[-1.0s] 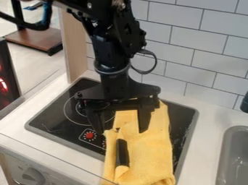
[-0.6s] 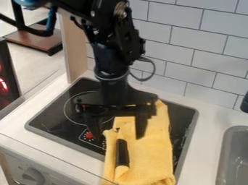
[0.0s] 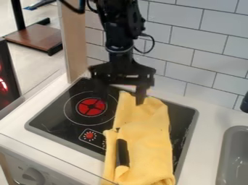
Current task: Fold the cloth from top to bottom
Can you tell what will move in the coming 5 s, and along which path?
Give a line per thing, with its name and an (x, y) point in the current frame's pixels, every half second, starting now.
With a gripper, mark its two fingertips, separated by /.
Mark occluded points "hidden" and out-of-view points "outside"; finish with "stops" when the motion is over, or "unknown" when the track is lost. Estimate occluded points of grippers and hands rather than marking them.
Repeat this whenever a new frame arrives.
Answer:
yellow cloth: (140, 144) (140, 144) (140, 144) (140, 144) (138, 141) (137, 138) (135, 134) (133, 139) (132, 146) (131, 151) (132, 151)
black robot gripper: (103, 102)/(139, 105) (114, 87)/(142, 93) (118, 90)/(140, 98) (120, 98)/(138, 107) (122, 95)/(132, 100) (122, 88)/(130, 93) (121, 81)/(127, 85) (121, 95)/(127, 100) (117, 121)/(121, 127) (110, 144)/(113, 152) (110, 144)/(114, 152)

